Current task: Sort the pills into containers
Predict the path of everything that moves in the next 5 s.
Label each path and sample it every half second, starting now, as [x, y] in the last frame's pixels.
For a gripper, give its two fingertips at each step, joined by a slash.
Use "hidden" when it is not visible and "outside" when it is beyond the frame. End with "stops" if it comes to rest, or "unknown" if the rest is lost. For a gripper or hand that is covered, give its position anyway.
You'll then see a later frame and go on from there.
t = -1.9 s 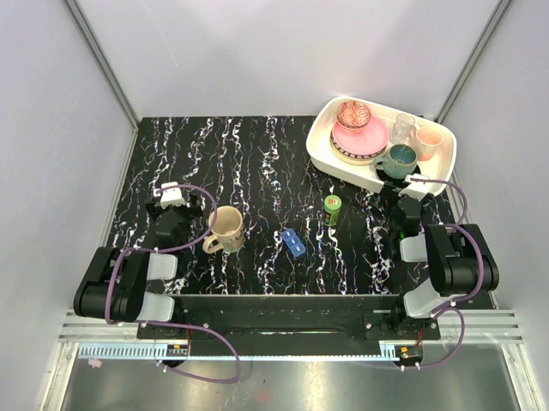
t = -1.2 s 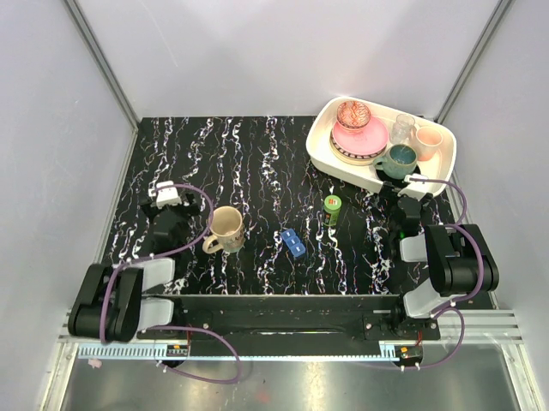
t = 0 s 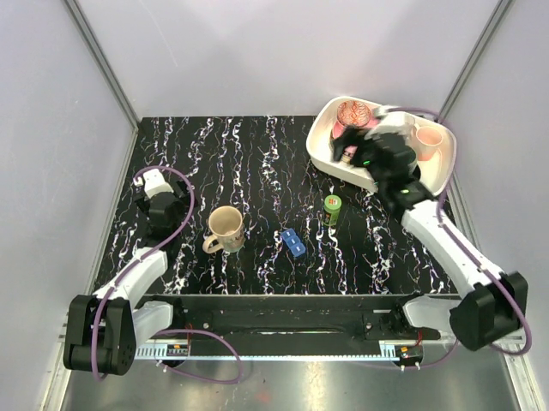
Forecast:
blue pill organizer: [293, 243] [293, 243] [293, 243] [293, 243] [292, 244] [293, 239] [297, 223] [297, 224] [300, 224] [301, 223] [300, 219]
robot's left gripper: [160, 201]/[186, 190] [163, 200]/[189, 189] [164, 200]/[191, 189] [165, 196]/[192, 186] [166, 198]/[192, 187] [174, 192]/[200, 181] [245, 191]/[268, 190] [280, 210]/[301, 210] [297, 216]/[311, 217] stops
robot's right gripper: [335, 142]/[364, 144] [286, 232]/[309, 222] [292, 247]/[311, 238] [290, 250]/[309, 240] [293, 252]/[305, 245] [294, 245]/[305, 239] [299, 236]/[310, 229] [299, 240]/[310, 233] [301, 238]/[312, 231] [300, 235]/[311, 227] [300, 233]/[311, 225]

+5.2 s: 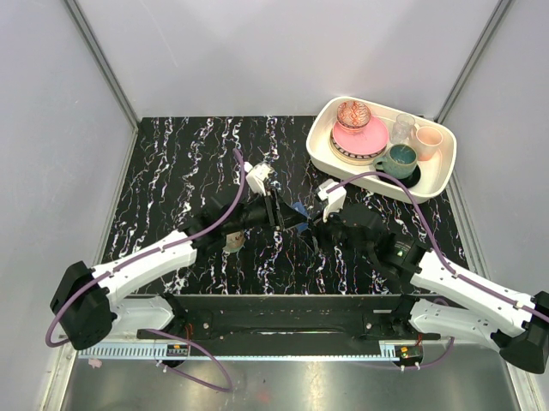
blue pill organizer: [300, 218] [300, 222] [301, 228] [301, 233] [300, 233] [300, 231] [301, 232] [304, 240] [307, 244] [312, 248] [313, 248]
robot's left gripper: [300, 219]/[308, 219] [300, 222]/[303, 222] [300, 228]/[303, 228] [302, 231]/[305, 232] [300, 232]/[303, 233] [300, 231]/[303, 231] [299, 231]/[302, 231] [300, 236]/[303, 237] [303, 245]/[307, 246] [308, 245]/[312, 246] [308, 245]/[314, 246]
robot's right gripper: [300, 233]/[310, 225] [299, 236]/[309, 228] [297, 243]/[310, 233] [303, 235]/[324, 221] [299, 247]/[316, 229] [303, 244]/[319, 231] [314, 234]/[331, 225] [320, 233]/[338, 226] [341, 220]/[363, 215] [343, 222]/[365, 217] [341, 225]/[365, 220]

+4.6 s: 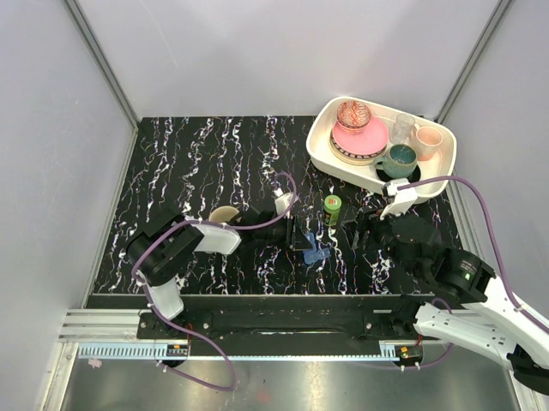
green-capped pill bottle: [331, 211] [331, 211] [331, 211] hidden [331, 211] [330, 211] [330, 211] [330, 210] [324, 207] [312, 205] [309, 207]
robot's left gripper: [308, 246]/[313, 247] [307, 245]/[314, 246] [297, 245]/[308, 247] [289, 211]/[305, 219] [271, 210]/[291, 219] [270, 213]/[289, 221] [270, 213]/[289, 221] [269, 213]/[288, 221] [269, 208]/[286, 222] [280, 209]/[291, 233] [294, 211]/[304, 234]
robot's right gripper: [342, 223]/[365, 218] [341, 225]/[365, 220] [341, 225]/[365, 220] [321, 214]/[352, 209] [321, 200]/[349, 199] [320, 203]/[343, 202] [320, 204]/[339, 203] [322, 205]/[337, 204] [321, 194]/[337, 191] [306, 200]/[318, 197] [300, 198]/[312, 196]

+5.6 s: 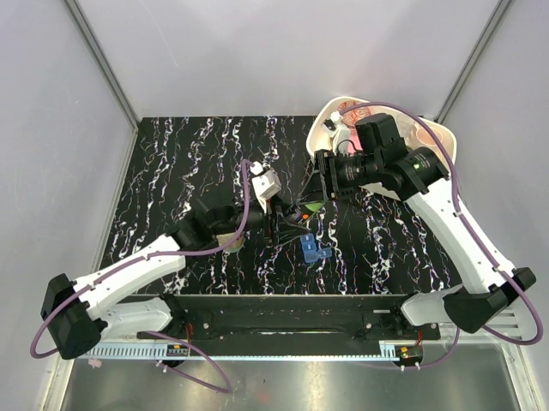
green-capped pill bottle: [305, 209] [305, 210] [307, 208] [308, 205] [309, 204] [310, 204] [310, 204] [310, 205] [311, 212] [313, 223] [316, 234]
robot's left gripper: [303, 214]/[309, 230] [305, 216]/[311, 230] [306, 216]/[314, 227] [307, 212]/[315, 222] [310, 213]/[318, 224] [311, 215]/[319, 224] [311, 214]/[320, 223] [311, 215]/[320, 223] [326, 231]/[327, 242] [325, 247]/[320, 260] [324, 248]/[321, 262]
robot's right gripper: [298, 201]/[309, 200] [299, 203]/[310, 202] [299, 195]/[309, 196] [301, 187]/[310, 189] [303, 180]/[313, 182] [302, 181]/[313, 183] [302, 182]/[313, 184] [303, 184]/[312, 185] [307, 199]/[313, 195] [315, 221]/[317, 209] [316, 221]/[318, 210]

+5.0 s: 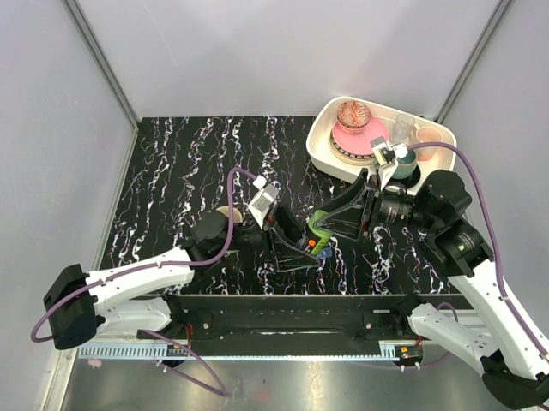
green-capped pill bottle: [316, 235] [300, 213] [291, 199] [292, 198] [293, 199] [295, 201] [300, 210] [306, 226] [306, 228] [299, 218] [293, 202]
robot's left gripper: [324, 247]/[321, 261] [303, 224]/[310, 236] [293, 209]/[305, 218] [292, 211]/[305, 219] [293, 211]/[306, 219] [296, 212]/[308, 221] [308, 219]/[317, 230] [320, 237]/[321, 253] [319, 240]/[319, 257] [311, 232]/[315, 247] [297, 213]/[308, 223]
robot's right gripper: [316, 221]/[318, 210] [317, 175]/[329, 168] [296, 174]/[315, 174] [289, 175]/[309, 174] [286, 180]/[302, 180] [286, 183]/[298, 182] [291, 193]/[302, 186] [298, 217]/[302, 203] [299, 233]/[301, 210] [302, 224]/[308, 204] [289, 185]/[307, 176]

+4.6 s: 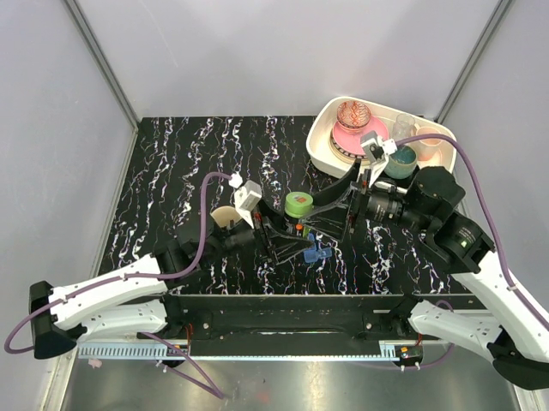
green-capped pill bottle: [298, 216] [292, 199] [295, 198] [297, 197] [298, 197] [299, 198] [303, 212] [307, 225] stops
robot's left gripper: [308, 226]/[314, 240] [297, 211]/[309, 221] [297, 211]/[310, 221] [298, 210]/[312, 219] [299, 211]/[313, 220] [300, 210]/[313, 219] [311, 224]/[318, 239] [318, 236]/[320, 253] [318, 237]/[320, 255] [316, 239]/[318, 256] [314, 239]/[316, 257]
robot's right gripper: [300, 218]/[308, 199] [289, 182]/[307, 174] [286, 182]/[306, 176] [284, 186]/[302, 180] [289, 182]/[305, 177] [290, 183]/[303, 178] [293, 202]/[302, 192] [299, 222]/[305, 202] [304, 221]/[312, 200] [311, 223]/[320, 203] [317, 224]/[327, 205]

